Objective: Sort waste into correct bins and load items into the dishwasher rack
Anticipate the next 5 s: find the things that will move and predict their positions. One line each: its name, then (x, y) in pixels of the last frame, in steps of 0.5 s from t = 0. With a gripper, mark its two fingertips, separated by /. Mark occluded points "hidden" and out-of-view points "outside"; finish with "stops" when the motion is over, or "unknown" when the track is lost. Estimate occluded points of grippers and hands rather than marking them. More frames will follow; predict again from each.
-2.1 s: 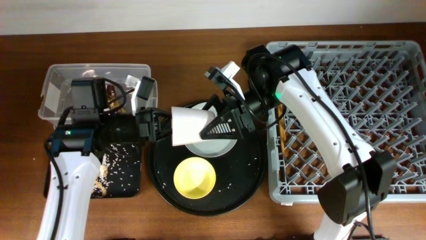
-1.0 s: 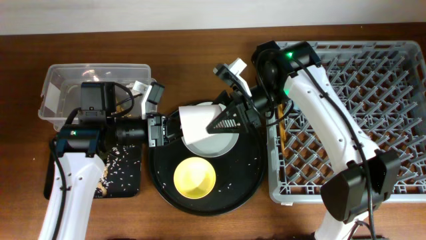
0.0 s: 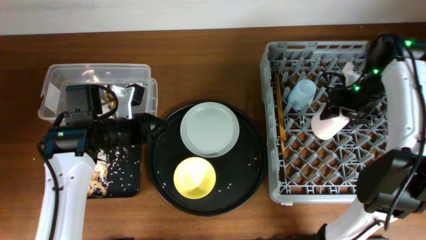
white cup: (329, 124) (314, 140) (306, 144) stops
yellow bowl: (194, 178) (194, 178) (194, 178) (194, 178) (194, 178) (194, 177) (212, 155) (297, 69) (336, 67) (339, 73) (343, 79)
robot's left gripper: (161, 125)/(168, 124) (159, 128)/(166, 127) (151, 128)/(175, 125) (151, 128)/(175, 125) (60, 146)/(76, 122) stops
robot's right gripper: (324, 119)/(340, 123) (306, 133)/(329, 136) (244, 118)/(257, 119) (191, 179)/(210, 165) (173, 199)/(188, 178) (176, 200)/(182, 190) (179, 190)/(179, 190) (318, 53)/(319, 53) (349, 70)/(349, 70) (369, 86)/(369, 88) (233, 107)/(243, 104)

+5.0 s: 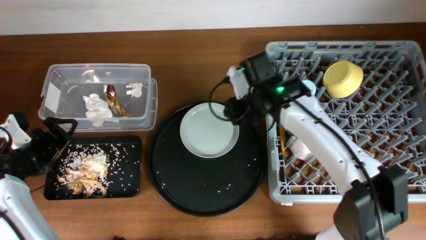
light grey plate: (210, 129) (210, 129) (210, 129) (206, 131) (204, 132) (204, 131) (207, 124) (288, 121) (348, 121) (346, 118) (347, 117)
robot's right gripper: (233, 107)/(243, 104) (221, 128)/(239, 123) (226, 130)/(243, 126) (230, 133)/(240, 131) (225, 137)/(235, 134) (226, 128)/(235, 125) (230, 118)/(230, 118) (370, 104)/(371, 104) (375, 97)/(375, 97) (334, 97)/(369, 80) (270, 97)/(287, 93)

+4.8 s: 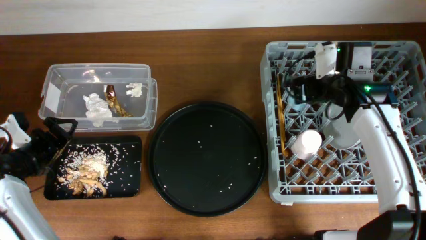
robot's left gripper: (60, 146)/(76, 122) (60, 146)/(76, 122) (60, 146)/(76, 122) (60, 146)/(76, 122) (59, 146)/(76, 122) (59, 146)/(76, 122) (59, 146)/(76, 122) (60, 146)/(76, 122) (60, 146)/(76, 122) (60, 146)/(76, 122) (99, 129)/(122, 115)
robot's right gripper: (292, 86)/(324, 79) (265, 109)/(274, 109) (270, 112)/(273, 112) (270, 114)/(274, 113) (260, 77)/(292, 70) (307, 84)/(354, 72) (316, 142)/(357, 139) (293, 147)/(326, 144) (302, 145)/(337, 144) stops

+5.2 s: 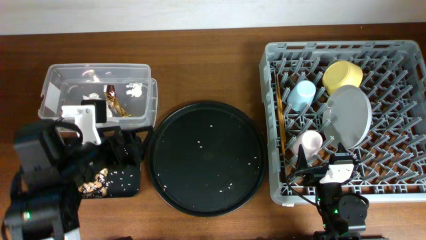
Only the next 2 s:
robot's left gripper: (120, 128)/(149, 125) (138, 150)/(169, 164) (109, 150)/(144, 150) stops

